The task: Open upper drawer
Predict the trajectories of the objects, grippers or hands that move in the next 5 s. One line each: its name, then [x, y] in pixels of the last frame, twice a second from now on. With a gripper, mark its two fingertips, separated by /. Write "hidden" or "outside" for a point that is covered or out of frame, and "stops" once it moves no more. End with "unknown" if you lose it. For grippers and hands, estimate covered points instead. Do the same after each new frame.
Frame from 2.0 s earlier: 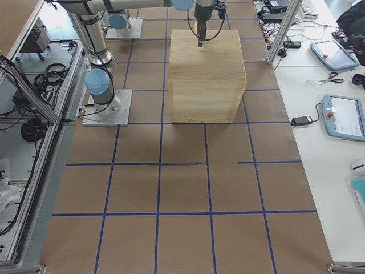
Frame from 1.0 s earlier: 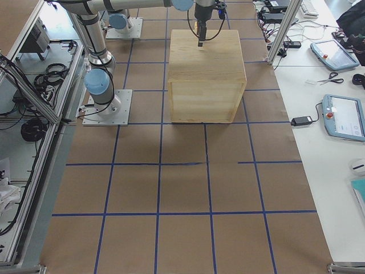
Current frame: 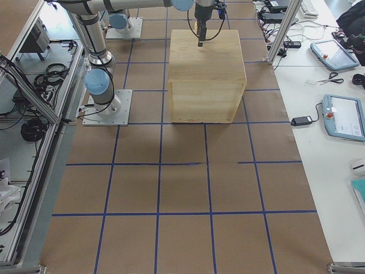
robot's left gripper: outside outside outside [199, 1]/[202, 7] [200, 16]/[204, 20] [200, 26]/[204, 29] [202, 31]/[205, 34] [203, 35]/[206, 39] [203, 37]/[206, 41] stops

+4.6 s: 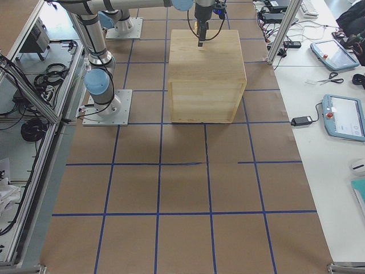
robot's left gripper: [204, 39]/[207, 43] [204, 38]/[207, 42] [206, 36]/[208, 41] [206, 35]/[209, 39] [207, 34]/[210, 39] [208, 32]/[210, 37] [208, 31]/[211, 37] [209, 31]/[212, 36] [209, 30]/[212, 35] stops

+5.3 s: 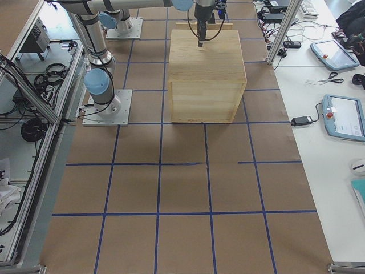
robot's left gripper: [211, 27]/[214, 33] [212, 27]/[214, 32] [212, 26]/[214, 31] [212, 25]/[214, 31] [213, 24]/[215, 30] [213, 23]/[215, 29] [212, 22]/[215, 27] [211, 12]/[214, 17] outside/[217, 3] outside outside

